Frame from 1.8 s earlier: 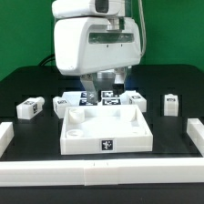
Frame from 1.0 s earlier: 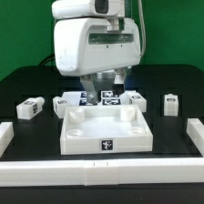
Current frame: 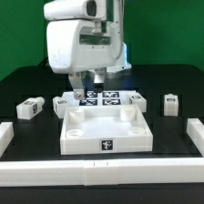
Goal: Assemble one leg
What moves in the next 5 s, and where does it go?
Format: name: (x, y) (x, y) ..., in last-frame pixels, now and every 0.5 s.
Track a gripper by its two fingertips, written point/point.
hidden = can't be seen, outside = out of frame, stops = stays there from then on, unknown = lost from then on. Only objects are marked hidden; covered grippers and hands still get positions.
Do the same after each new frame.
white square tabletop: (106, 128) (106, 128) (106, 128) (106, 128) (106, 128) (106, 128) (106, 128) (106, 128) (104, 127) (101, 124) (100, 123)
white table leg with tags: (62, 107) (62, 107) (62, 107) (62, 107) (62, 107) (62, 107) (62, 107) (62, 107) (59, 105) (52, 100) (49, 99)
gripper: (82, 98)/(96, 91) (78, 100)/(89, 92) (100, 104)/(101, 95) (103, 105)/(103, 96) (99, 106)/(99, 96) (97, 107)/(97, 96) (101, 106)/(100, 96) (109, 111)/(108, 100) (108, 111)/(107, 102) (107, 107)/(107, 106) (107, 107)/(107, 106)

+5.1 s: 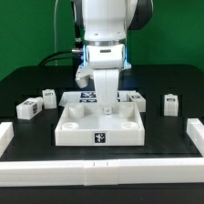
white square tabletop: (100, 123) (108, 127) (144, 136) (153, 139) (155, 140) stops
gripper: (107, 107)/(107, 106) (113, 110)/(112, 109) (141, 117)/(140, 116) (152, 119)/(152, 118) (152, 121)/(151, 119) (154, 126)/(149, 114) (154, 127)/(149, 113) (152, 104)/(150, 93) (150, 102)/(153, 91) (143, 101)/(163, 93) (151, 96)/(181, 93)

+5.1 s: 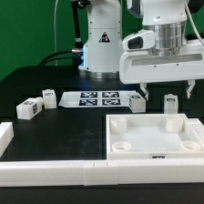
white table leg with tags: (171, 105) (171, 105) (171, 105) (171, 105) (171, 105) (171, 105) (170, 100) (171, 93) (174, 87) (177, 82) (188, 84)
gripper: (153, 96)/(182, 94) (152, 95)/(182, 94) (155, 91)/(183, 91) (153, 97)/(181, 97) (156, 97)/(184, 97) (164, 97)/(176, 97) (164, 97)/(176, 97) (162, 73)/(175, 73) (166, 76)/(180, 75) (169, 77)/(183, 76) (180, 80)/(196, 78)

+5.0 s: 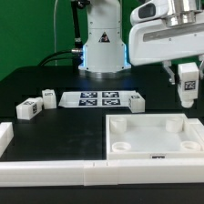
white square tabletop: (155, 140) (155, 140) (155, 140) (155, 140) (155, 140) (154, 140) (152, 139) (149, 139) stops
white table leg with tags: (188, 84) (191, 88) (193, 99) (193, 108) (190, 113) (194, 120) (191, 125) (187, 127) stops
gripper: (180, 80)/(196, 78) (182, 84)/(198, 81) (181, 86)/(197, 84) (181, 107)/(198, 104) (180, 111)/(196, 108) (182, 116)/(199, 113) (179, 122)/(195, 119) (175, 125)/(192, 122) (165, 126)/(201, 121) (167, 111)/outside (171, 110)/outside

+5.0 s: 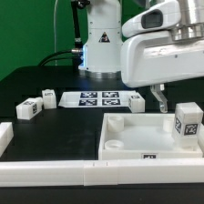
white square tabletop: (149, 139) (149, 139) (149, 139) (150, 139) (152, 139) (156, 141) stops
white table leg with tags: (187, 128) (187, 128) (187, 128) (187, 128) (188, 128) (193, 128) (193, 128) (193, 128) stops
gripper: (171, 110)/outside (167, 113)/outside (168, 116)/(202, 109) (176, 114)/(194, 111) (177, 113)/(196, 114) (190, 111)/(202, 118) (187, 108)/outside (177, 113)/outside (177, 123)/outside (185, 122)/outside (184, 121)/(202, 120)

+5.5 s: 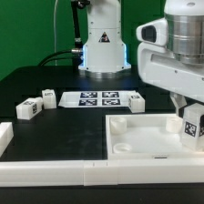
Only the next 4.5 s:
gripper: (187, 117)/(202, 124) (191, 116)/(201, 125) (182, 113)/outside (176, 119)/outside (178, 122)/outside (186, 121)/outside (189, 118)/outside (195, 116)/outside (192, 112)/outside (184, 115)/outside

